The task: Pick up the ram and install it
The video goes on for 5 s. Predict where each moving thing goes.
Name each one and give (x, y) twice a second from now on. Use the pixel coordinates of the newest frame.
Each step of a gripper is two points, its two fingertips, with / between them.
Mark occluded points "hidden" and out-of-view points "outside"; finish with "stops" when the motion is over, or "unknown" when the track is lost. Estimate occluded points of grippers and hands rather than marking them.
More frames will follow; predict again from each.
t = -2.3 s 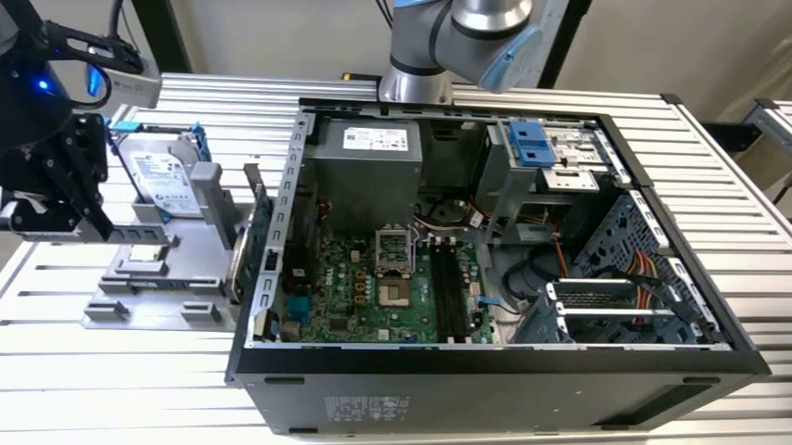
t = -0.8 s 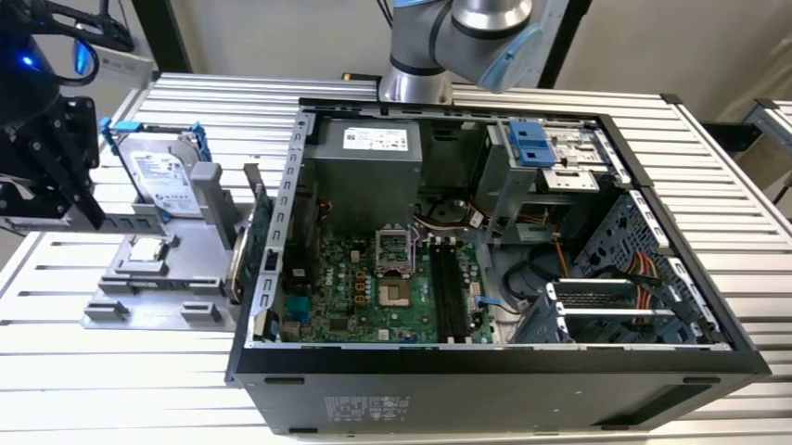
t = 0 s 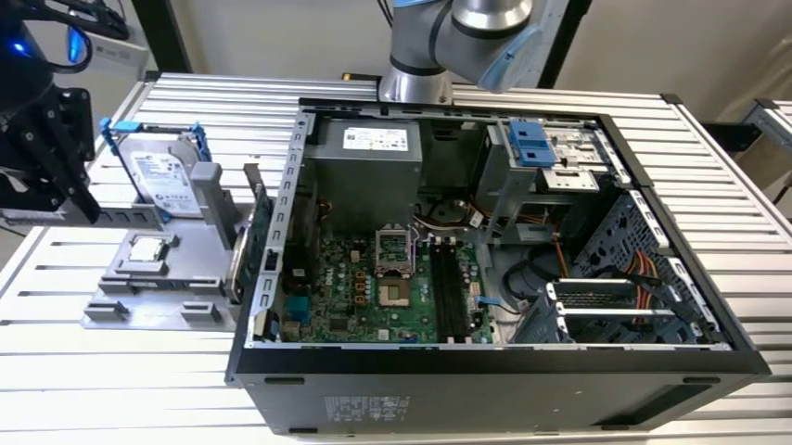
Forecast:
RAM stick: (79, 216) (77, 213) (75, 211) (73, 208) (69, 205) (66, 202) stops
gripper: (88, 217)/(88, 217) (86, 214)/(86, 214) (83, 211)/(83, 211) (81, 208)/(81, 208) (79, 205)/(79, 205) (77, 202)/(77, 202) stops

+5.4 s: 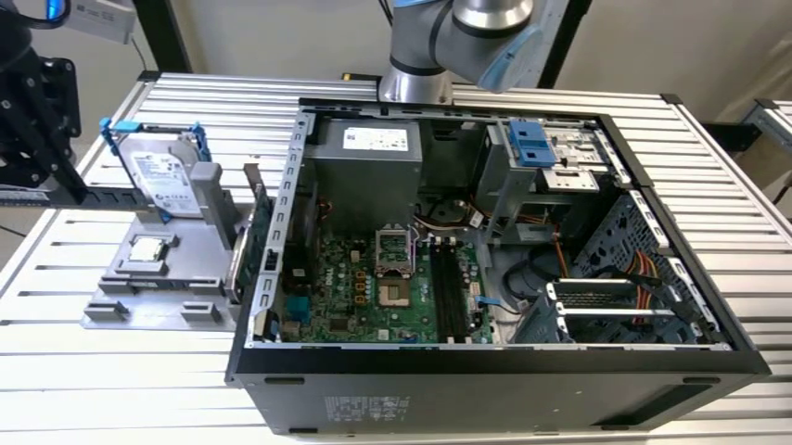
RAM stick: (62, 198) (69, 198) (77, 198) (85, 198) (93, 198) (102, 198) (110, 198) (119, 198) (128, 198) (137, 198) (148, 198)
gripper: (74, 197)/(74, 197) (85, 197)/(85, 197) (92, 198)/(92, 198) (95, 198)/(95, 198) (103, 198)/(103, 198) (113, 198)/(113, 198) (124, 198)/(124, 198) (134, 198)/(134, 198) (142, 198)/(142, 198) (152, 198)/(152, 198) (163, 199)/(163, 199)

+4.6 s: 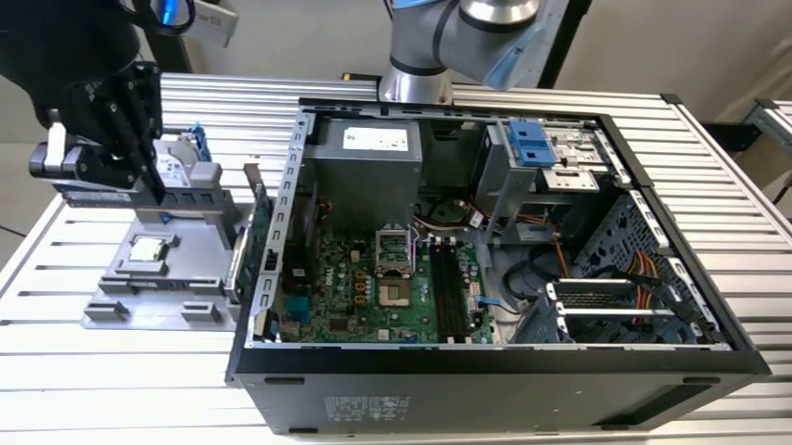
RAM stick: (139, 198) (150, 198) (159, 198) (167, 198) (175, 198) (184, 199) (194, 199) (205, 199) (215, 199) (228, 199) (241, 199)
gripper: (154, 198)/(154, 198) (165, 199)/(165, 199) (174, 199)/(174, 199) (182, 199)/(182, 199) (189, 199)/(189, 199) (198, 199)/(198, 199) (208, 199)/(208, 199) (219, 199)/(219, 199) (229, 200)/(229, 200) (241, 200)/(241, 200) (255, 200)/(255, 200)

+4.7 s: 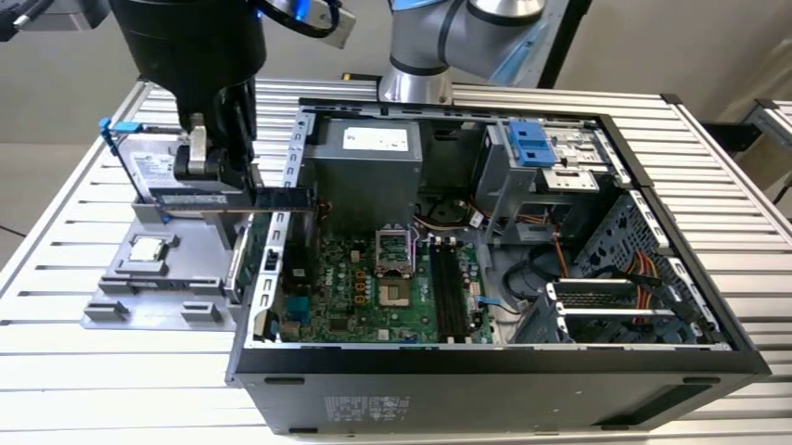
RAM stick: (233, 199) (247, 199) (260, 199) (272, 200) (279, 200) (282, 200) (285, 200) (289, 200) (293, 200) (297, 200) (300, 200)
gripper: (247, 200)/(247, 200) (261, 200)/(261, 200) (274, 200)/(274, 200) (285, 200)/(285, 200) (293, 200)/(293, 200) (295, 200)/(295, 200) (297, 200)/(297, 200) (301, 201)/(301, 201) (305, 201)/(305, 201) (309, 201)/(309, 201) (312, 201)/(312, 201)

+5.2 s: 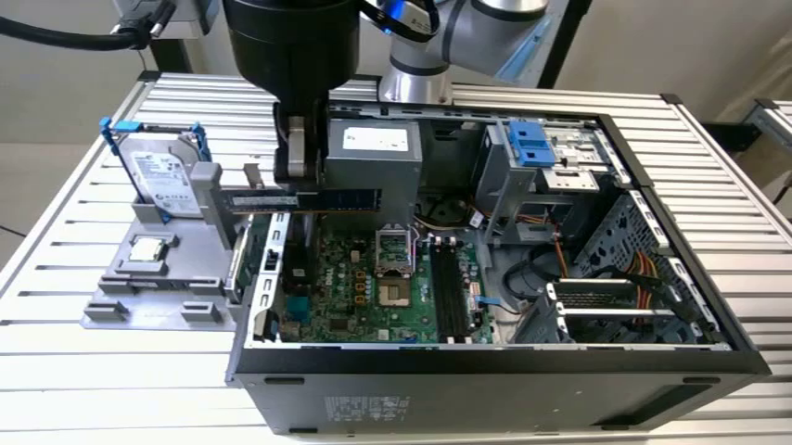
RAM stick: (302, 200) (309, 200) (316, 200) (323, 200) (330, 200) (337, 200) (344, 200) (352, 200) (362, 200) (370, 200) (378, 200)
gripper: (314, 201)/(314, 201) (321, 201)/(321, 201) (328, 201)/(328, 201) (336, 201)/(336, 201) (342, 201)/(342, 201) (349, 201)/(349, 201) (357, 201)/(357, 201) (366, 202)/(366, 202) (376, 202)/(376, 202) (382, 202)/(382, 202) (389, 202)/(389, 202)

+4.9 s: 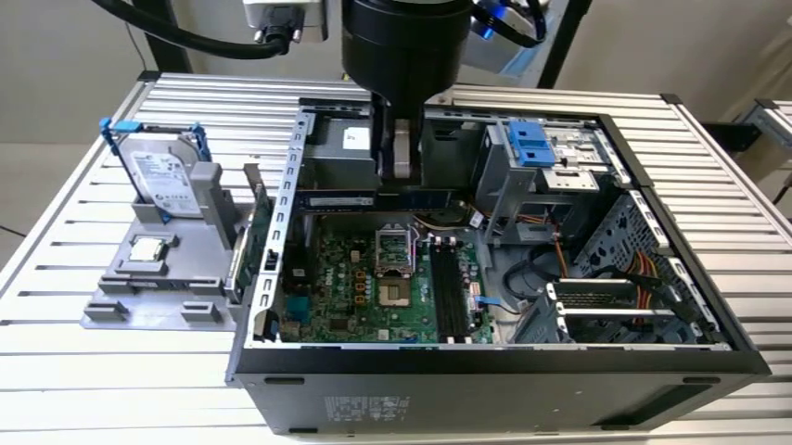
RAM stick: (376, 200) (383, 200) (390, 200) (396, 200) (401, 200) (407, 201) (413, 201) (420, 201) (426, 201) (433, 201) (440, 201)
gripper: (387, 202)/(387, 202) (394, 202)/(394, 202) (401, 202)/(401, 202) (407, 202)/(407, 202) (413, 202)/(413, 202) (419, 202)/(419, 202) (425, 203)/(425, 203) (431, 203)/(431, 203) (436, 203)/(436, 203) (441, 203)/(441, 203) (447, 203)/(447, 203)

